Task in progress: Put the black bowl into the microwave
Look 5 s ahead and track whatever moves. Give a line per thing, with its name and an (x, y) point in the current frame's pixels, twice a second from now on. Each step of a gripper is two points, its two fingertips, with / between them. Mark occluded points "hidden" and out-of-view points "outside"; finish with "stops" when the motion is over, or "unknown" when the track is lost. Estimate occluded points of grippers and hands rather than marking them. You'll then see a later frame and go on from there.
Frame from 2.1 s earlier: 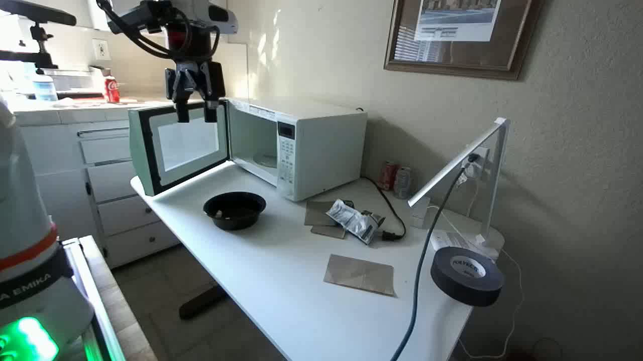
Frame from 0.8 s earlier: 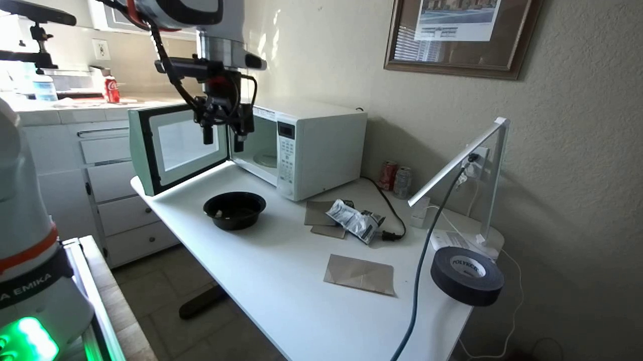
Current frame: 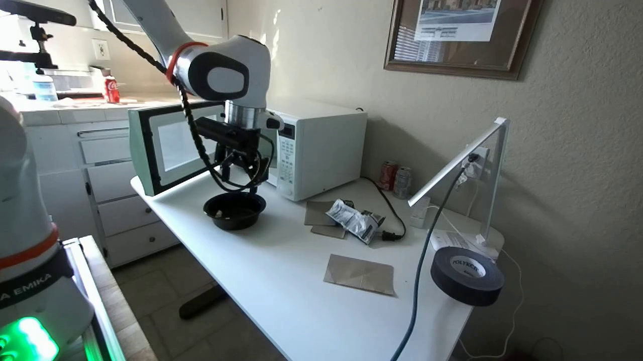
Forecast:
black bowl: (234, 211) (234, 211) (234, 211) (234, 211) (234, 211) (234, 210) (235, 210) (228, 196) (224, 172) (225, 162) (229, 159)
gripper: (253, 193)/(227, 182) (254, 207)/(232, 193) (255, 208)/(233, 194) (253, 215)/(234, 199) (255, 223)/(239, 206) (250, 226)/(244, 218) (249, 224)/(248, 223) (241, 214)/(240, 213) (233, 186)/(232, 185) (235, 176)/(234, 175) (237, 176)/(237, 174)

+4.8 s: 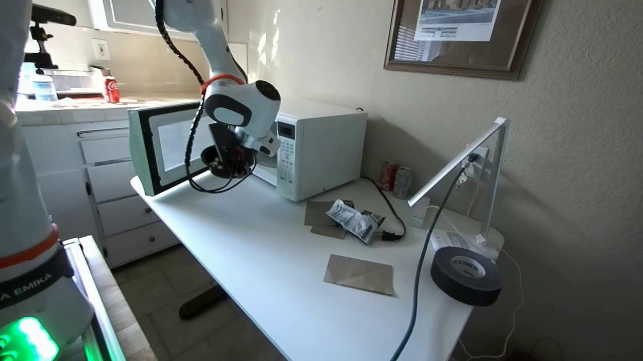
black bowl: (227, 160) (232, 156) (239, 152) (248, 153) (256, 154) (260, 153) stops
gripper: (236, 177)/(235, 175) (242, 170)/(242, 168) (245, 165)/(244, 164) (254, 168)/(254, 167) (258, 167)/(258, 166) (257, 165)/(257, 164) (260, 166)/(260, 164) (263, 166)/(264, 162) (264, 168)/(267, 154) (263, 166)/(264, 150) (262, 164)/(258, 147)

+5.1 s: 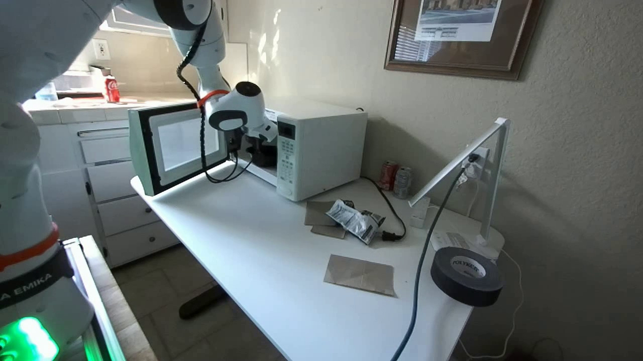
gripper: (261, 163)/(256, 147) (254, 158)/(244, 142) (242, 129)/(225, 114) (217, 114)/(194, 99) (213, 111)/(186, 101) (201, 99)/(173, 91) (169, 89)/(140, 84) (158, 96)/(134, 97) (153, 99)/(135, 102) (150, 102)/(132, 105) (157, 114)/(139, 117)

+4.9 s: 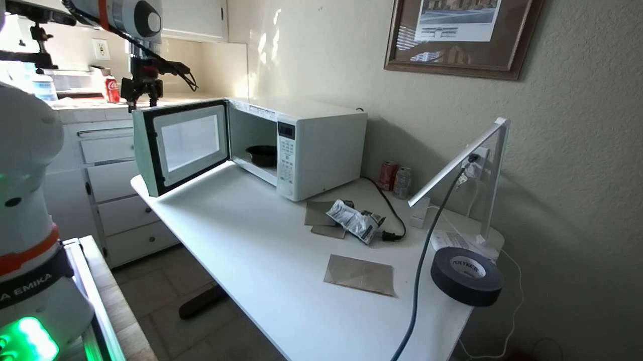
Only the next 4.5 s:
white microwave door: (183, 145) (191, 147) (211, 148) (236, 147) (247, 145) stops
gripper: (154, 110)/(136, 113) (174, 118)/(157, 122) (196, 123)/(176, 127) (220, 129)/(196, 134) (244, 130)/(220, 136) (254, 130)/(231, 133) (264, 127)/(244, 131) (263, 125)/(243, 128) (254, 102)/(233, 107) (249, 82)/(227, 89)

